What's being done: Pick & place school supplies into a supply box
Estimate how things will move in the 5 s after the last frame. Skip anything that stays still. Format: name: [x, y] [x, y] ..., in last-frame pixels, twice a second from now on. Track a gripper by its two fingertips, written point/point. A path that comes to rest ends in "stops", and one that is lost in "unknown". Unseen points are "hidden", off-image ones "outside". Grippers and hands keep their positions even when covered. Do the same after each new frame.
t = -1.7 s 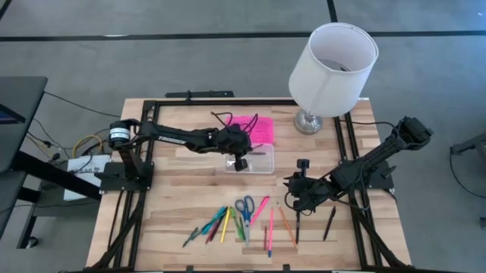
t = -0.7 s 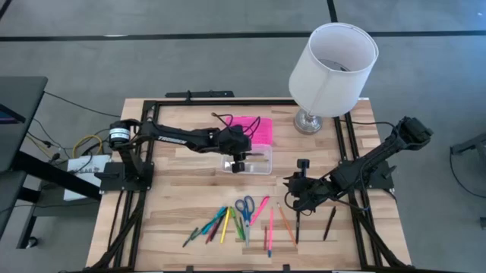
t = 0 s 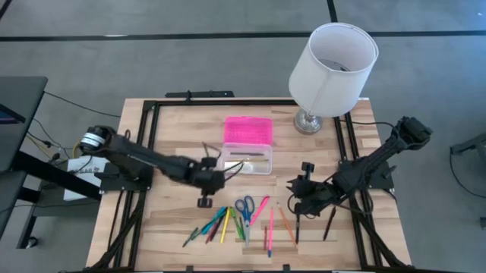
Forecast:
robot's left gripper: [219, 185]/[218, 188] [210, 201]/[211, 204] [219, 210]/[219, 214] [220, 217]/[220, 220] [213, 193]/[214, 197] [212, 189]/[213, 192] stops
robot's right gripper: [286, 186]/[287, 183] [282, 192]/[282, 188] [278, 192]/[279, 189] [277, 198]/[277, 194] [281, 209]/[282, 205] [287, 222]/[287, 218] [290, 225]/[290, 221] [288, 234]/[287, 230] [278, 223]/[277, 220] [272, 218]/[271, 214] [272, 212]/[270, 209]

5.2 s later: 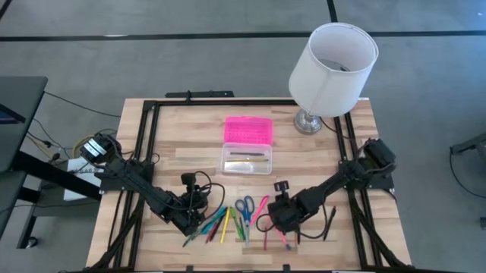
robot's right gripper: [276, 206]/[275, 202] [291, 209]/[291, 206] [294, 219]/[294, 215] [296, 216]/[296, 212] [305, 218]/[305, 214] [305, 222]/[305, 218] [305, 223]/[304, 218] [306, 224]/[302, 214] [304, 221]/[302, 213] [302, 216]/[301, 212] [296, 205]/[296, 205]

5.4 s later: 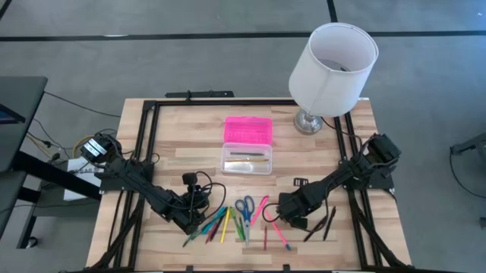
robot's right gripper: [295, 200]/[295, 200] [294, 202]/[294, 199] [295, 201]/[295, 201] [297, 196]/[297, 196] [293, 181]/[293, 181] [262, 155]/[262, 155] [252, 158]/[252, 158] [254, 158]/[254, 158] [254, 158]/[253, 155] [264, 166]/[264, 162] [270, 194]/[269, 190]

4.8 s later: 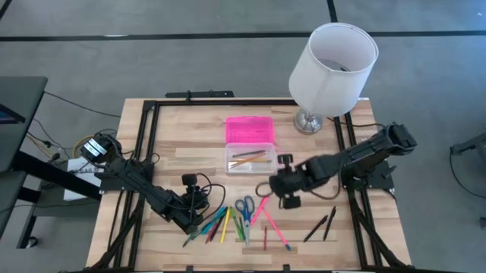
robot's left gripper: [208, 191]/[209, 194] [209, 189]/[209, 192] [212, 208]/[211, 212] [219, 215]/[219, 219] [220, 215]/[220, 219] [220, 213]/[220, 217] [218, 213]/[218, 220] [217, 213]/[217, 219] [215, 211]/[216, 216] [215, 212]/[215, 213] [218, 208]/[218, 209]
robot's right gripper: [276, 184]/[276, 180] [268, 195]/[267, 191] stops

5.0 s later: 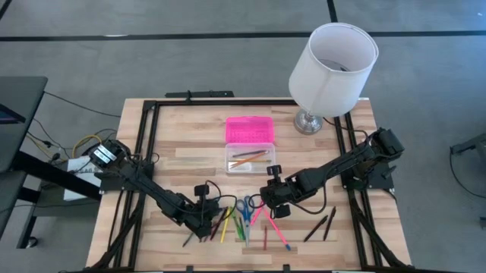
dark teal marker: [210, 215] [214, 206] [219, 200] [225, 193] [232, 174] [238, 152] [238, 152] [236, 152] [241, 155] stops
robot's left gripper: [218, 208]/[218, 209] [221, 202]/[221, 203] [221, 200]/[221, 201] [228, 190]/[228, 191] [239, 166]/[239, 167] [244, 150]/[244, 150] [244, 149]/[244, 151] [238, 143]/[239, 147] [229, 158]/[229, 160] [206, 184]/[206, 187] [202, 187]/[203, 190]
robot's right gripper: [266, 193]/[265, 189] [266, 193]/[265, 189] [265, 193]/[264, 189] [266, 195]/[265, 191] [273, 202]/[273, 198] [276, 205]/[276, 202] [278, 204]/[278, 200] [277, 203]/[277, 199] [277, 203]/[277, 199] [274, 203]/[274, 199] [270, 211]/[269, 207]

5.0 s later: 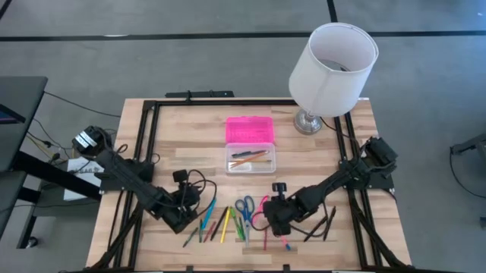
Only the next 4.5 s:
pink pencil with blue eraser: [276, 228] [276, 228] [276, 228] [276, 228] [276, 228] [282, 221] [286, 216] stops
robot's right gripper: [270, 211]/[269, 207] [271, 216]/[271, 213] [276, 226]/[277, 223] [279, 233]/[280, 230] [281, 233]/[283, 230] [285, 221]/[286, 219] [292, 209]/[292, 208] stops

